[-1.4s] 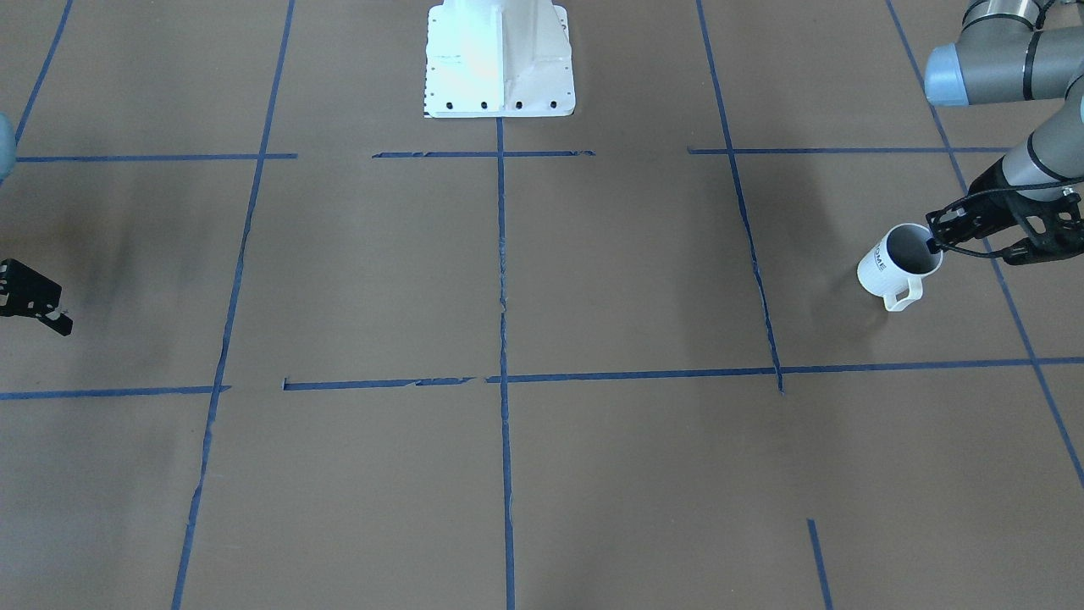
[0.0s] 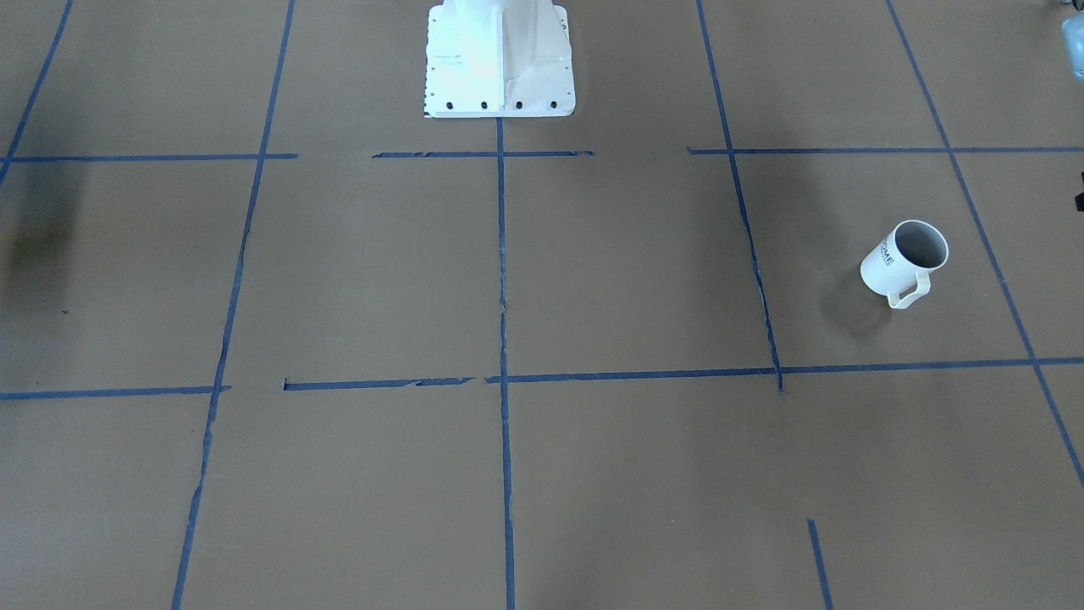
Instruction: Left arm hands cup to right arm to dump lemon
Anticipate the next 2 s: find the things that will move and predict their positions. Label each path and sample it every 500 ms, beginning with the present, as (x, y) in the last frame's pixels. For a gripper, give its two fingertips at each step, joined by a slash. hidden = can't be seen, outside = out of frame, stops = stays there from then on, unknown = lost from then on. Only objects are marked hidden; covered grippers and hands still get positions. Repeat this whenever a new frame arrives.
robot's left gripper: outside/(1074, 206) outside stops

